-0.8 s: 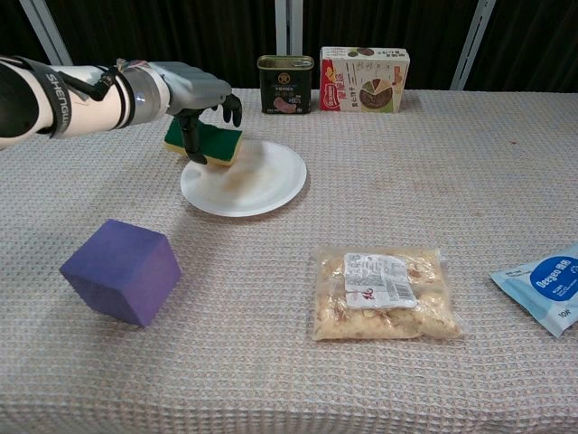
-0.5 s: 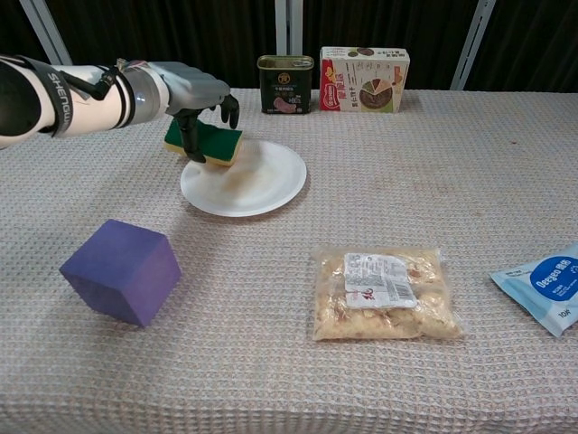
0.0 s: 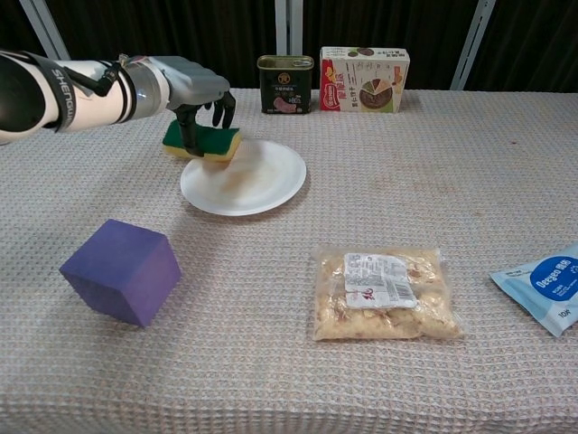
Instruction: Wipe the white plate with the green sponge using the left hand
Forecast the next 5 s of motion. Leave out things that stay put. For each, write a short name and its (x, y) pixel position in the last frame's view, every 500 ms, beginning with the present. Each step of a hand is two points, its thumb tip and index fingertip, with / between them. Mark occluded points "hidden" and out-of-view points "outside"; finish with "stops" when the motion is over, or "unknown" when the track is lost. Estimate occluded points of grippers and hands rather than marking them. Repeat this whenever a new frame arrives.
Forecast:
green and yellow sponge: (201, 141) (199, 134) (219, 146) (237, 163) (214, 153) (211, 171) (215, 156) (210, 159) (204, 171) (215, 178) (231, 165)
white plate: (244, 177) (244, 178) (244, 179) (244, 179) (244, 179) (244, 179) (250, 179) (251, 179) (250, 178) (253, 180) (258, 178)
left robot hand: (201, 156)/(215, 125) (206, 146)/(207, 122) (224, 158)/(230, 137) (239, 173)/(252, 154) (218, 165)/(231, 145) (215, 182)/(228, 163) (219, 169)/(232, 148) (216, 172)/(228, 151) (210, 183)/(222, 163) (220, 191)/(233, 170) (235, 178)/(247, 156)

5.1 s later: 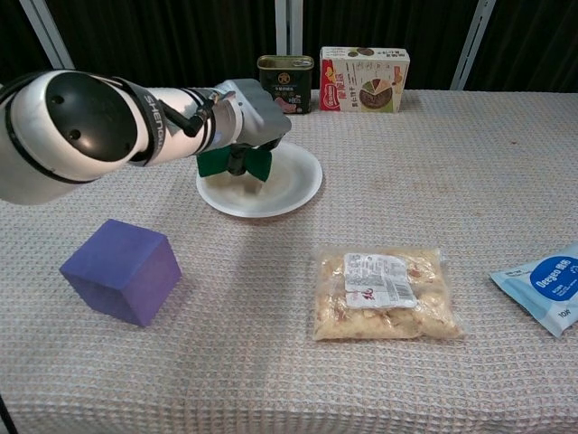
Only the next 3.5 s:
green and yellow sponge: (234, 162) (244, 156) (248, 151) (226, 142) (169, 142) (139, 152) (141, 156) (141, 156)
left robot hand: (238, 175)/(249, 153) (248, 168)/(259, 147) (252, 164)/(262, 142) (235, 155)/(243, 130) (181, 155)/(185, 127) (141, 153)/(159, 97) outside outside

